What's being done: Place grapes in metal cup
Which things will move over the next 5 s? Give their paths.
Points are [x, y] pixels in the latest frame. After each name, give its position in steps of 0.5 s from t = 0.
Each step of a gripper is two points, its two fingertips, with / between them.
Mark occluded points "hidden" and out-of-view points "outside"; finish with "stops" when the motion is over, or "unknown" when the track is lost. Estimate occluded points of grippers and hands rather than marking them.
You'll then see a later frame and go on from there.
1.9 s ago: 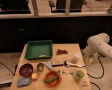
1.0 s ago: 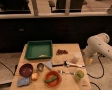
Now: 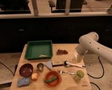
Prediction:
robot's right gripper: [77, 62]/[75, 50] [74, 61]/[72, 49] [72, 60]/[70, 49] [70, 60]/[68, 49] [68, 59]/[67, 49] [67, 58]/[66, 48] [67, 58]/[66, 48] [67, 58]/[66, 49] [66, 58]/[66, 49] [66, 58]/[66, 49] [66, 59]/[65, 50]

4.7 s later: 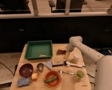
robot's right gripper: [66, 58]/[65, 50] [66, 59]/[65, 50] [65, 59]/[65, 50] [65, 59]/[65, 50] [65, 59]/[65, 51] [66, 59]/[65, 51] [66, 60]/[66, 52] [66, 60]/[66, 52] stops

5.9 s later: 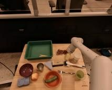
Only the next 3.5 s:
robot's right gripper: [66, 60]/[66, 52] [66, 60]/[66, 52] [66, 60]/[66, 52] [66, 60]/[66, 52] [66, 59]/[65, 51] [65, 59]/[65, 50] [64, 59]/[64, 50] [64, 59]/[63, 50]

